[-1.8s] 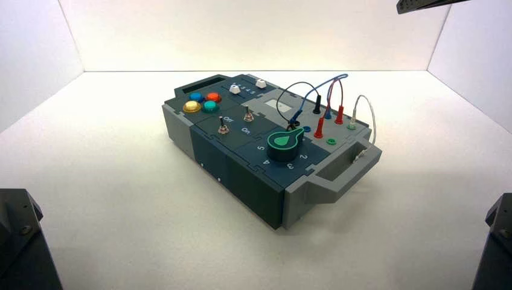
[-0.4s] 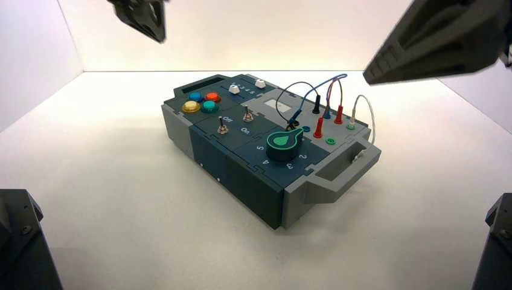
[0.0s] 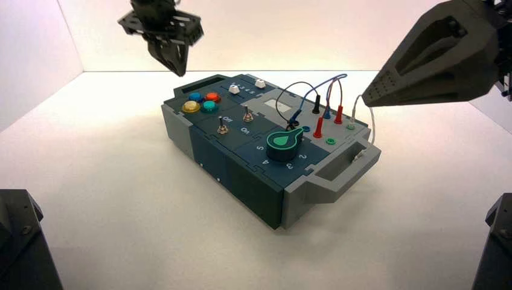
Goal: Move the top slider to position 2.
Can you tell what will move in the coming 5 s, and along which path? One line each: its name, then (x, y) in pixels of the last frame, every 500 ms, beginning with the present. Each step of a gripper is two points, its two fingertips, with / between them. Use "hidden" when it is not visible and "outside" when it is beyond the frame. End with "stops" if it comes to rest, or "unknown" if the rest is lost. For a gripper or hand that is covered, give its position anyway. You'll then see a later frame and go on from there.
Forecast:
grey and blue control box: (267, 144) (267, 144) (267, 144) (276, 153) (284, 162) (291, 171) (289, 175) stops
white slider knob: (261, 83) (261, 83) (261, 83) (263, 89) (265, 95) (265, 100) (259, 104) stops
robot's left gripper: (178, 67)/(178, 67) (190, 71)/(190, 71) (188, 80)/(188, 80) (178, 94)/(178, 94) (175, 107)/(175, 107) (185, 123)/(185, 123) (174, 133)/(174, 133) (186, 125)/(186, 125) (209, 88)/(209, 88) (220, 71)/(220, 71) (246, 41)/(247, 41)
robot's right gripper: (381, 98)/(381, 98) (368, 96)/(368, 96) (365, 90)/(365, 90) (366, 84)/(366, 84) (365, 81)/(365, 81) (365, 83)/(365, 83) (364, 81)/(364, 81) (364, 78)/(364, 78) (365, 88)/(365, 88) (376, 67)/(376, 67) (385, 17)/(385, 17)

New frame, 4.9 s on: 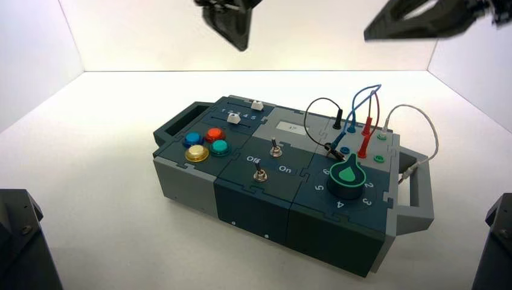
white slider knob: (257, 105) (257, 105) (257, 105) hidden hidden hidden hidden (257, 105) (255, 105) (251, 104) (246, 103)
robot's left gripper: (239, 44)/(239, 44) (263, 48)/(263, 48) (275, 60)/(275, 60) (268, 86)/(268, 86) (268, 109)/(268, 109) (271, 113)/(271, 113) (273, 110)/(273, 110) (269, 106)/(269, 106) (269, 103)/(269, 104) (265, 102)/(265, 102) (260, 101)/(260, 101)
robot's right gripper: (383, 33)/(383, 33) (398, 5)/(398, 5) (400, 19)/(400, 19) stops

